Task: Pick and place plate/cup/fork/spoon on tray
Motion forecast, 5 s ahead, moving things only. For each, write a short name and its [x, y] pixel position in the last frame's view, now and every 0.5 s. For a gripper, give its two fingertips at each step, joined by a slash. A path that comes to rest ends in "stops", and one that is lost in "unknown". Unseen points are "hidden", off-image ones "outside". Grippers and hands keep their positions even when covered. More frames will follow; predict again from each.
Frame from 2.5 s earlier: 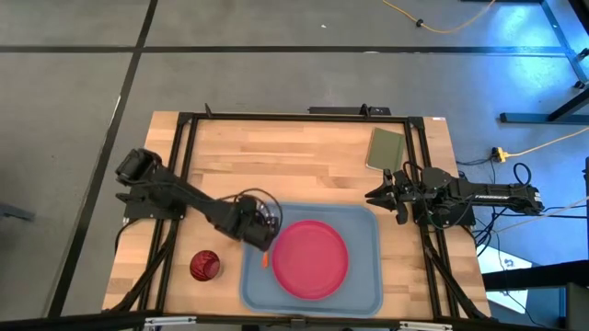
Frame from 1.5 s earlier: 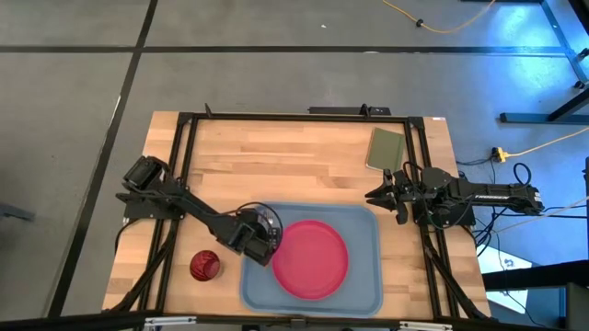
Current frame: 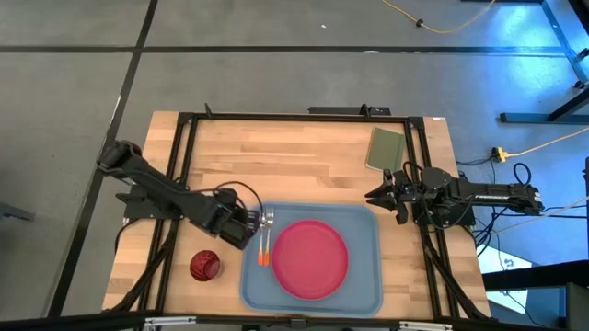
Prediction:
dark red cup: [205, 266] [205, 266] [205, 266] hidden hidden hidden hidden hidden hidden hidden [323, 219]
robot's left gripper: [238, 216]/[244, 217] [222, 233]/[227, 234] [213, 253]/[219, 254] [211, 266]/[218, 266] [217, 267]/[223, 269] [217, 265]/[223, 266] [220, 263]/[221, 263] [225, 255]/[225, 255] [270, 241]/[270, 241] [316, 233]/[316, 233] [335, 231]/[335, 231]

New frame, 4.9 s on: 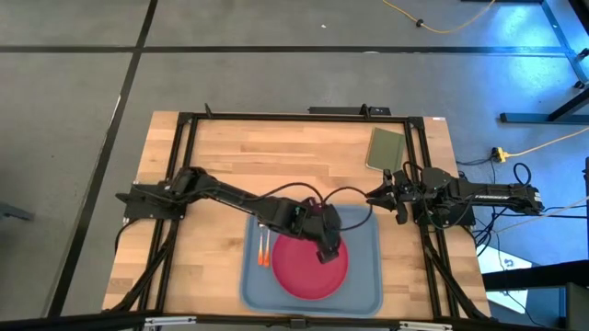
dark red cup: [318, 219] [341, 222] [349, 223] [350, 226] [351, 228] [351, 229] [352, 233] [354, 239] [364, 247] stops
robot's left gripper: [332, 230]/[332, 231] [344, 236]/[344, 236] [352, 238]/[352, 239] [353, 236]/[353, 239] [353, 232]/[353, 238] [355, 234]/[354, 241] [356, 233]/[355, 241] [358, 232]/[357, 240] [357, 234]/[357, 242] [327, 225]/[328, 233] [258, 190]/[262, 197]

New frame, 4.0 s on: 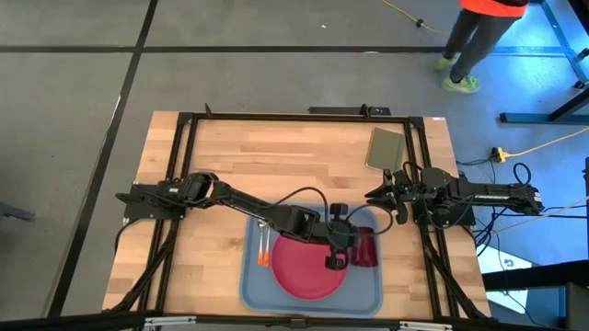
robot's left gripper: [357, 234]/[357, 242] [327, 225]/[328, 233] [258, 190]/[262, 197] [256, 207]/[256, 214] [246, 198]/[245, 205] [241, 196]/[240, 202] [240, 188]/[240, 194] [240, 187]/[240, 193] [233, 178]/[234, 185] stops

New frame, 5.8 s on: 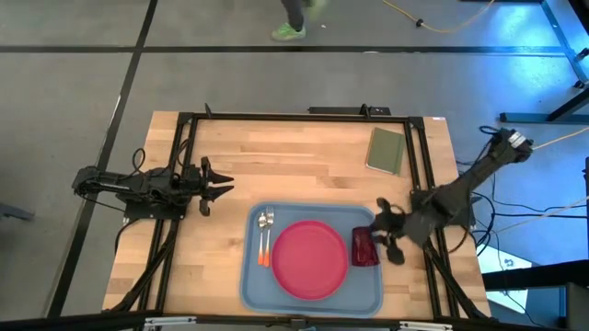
robot's right gripper: [362, 241]/[361, 235] [366, 255]/[367, 248] [370, 255]/[372, 249] [366, 275]/[368, 268] [371, 271]/[373, 265] [370, 274]/[372, 268] [371, 276]/[373, 270] [372, 285]/[373, 279] [372, 265]/[374, 259] [369, 264]/[371, 259] [371, 260]/[372, 254]

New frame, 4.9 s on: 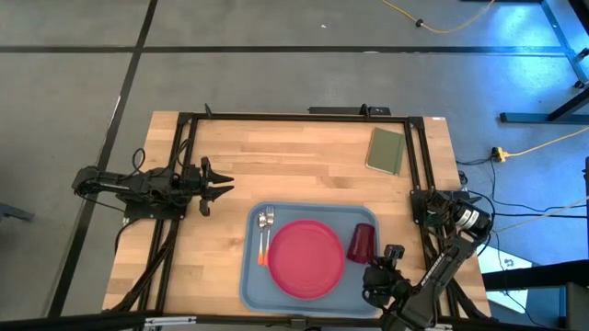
dark red cup: [363, 244] [363, 243] [360, 240] [356, 243] [357, 259] [363, 279] [367, 290] [372, 293] [373, 290] [372, 281] [372, 277]
robot's right gripper: [371, 262]/[372, 256] [367, 260]/[370, 254] [365, 252]/[368, 247] [367, 245]/[368, 244] [376, 254]/[376, 254] [374, 275]/[374, 275] [379, 282]/[379, 282] [378, 283]/[379, 280] [376, 277]/[377, 274] [374, 268]/[375, 265] [373, 263]/[374, 260]

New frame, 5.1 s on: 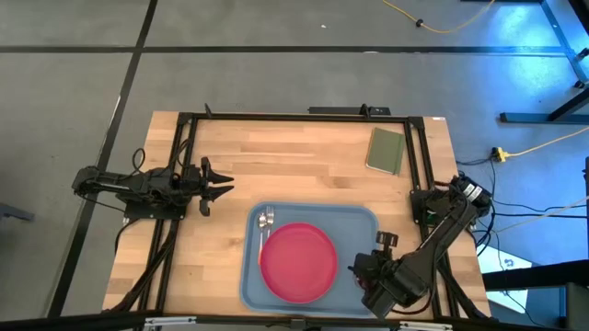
pink plate: [298, 263] [298, 263] [298, 263] [298, 263] [298, 263] [300, 261] [307, 257] [313, 254] [314, 252] stops
robot's right gripper: [370, 262]/[370, 259] [333, 237]/[334, 234] [295, 248]/[295, 245] [295, 246]/[294, 245] [300, 248]/[300, 248] [310, 245]/[310, 244] [320, 243]/[320, 242] [325, 239]/[325, 238] [330, 243]/[330, 242] [339, 244]/[339, 243] [347, 246]/[347, 245]

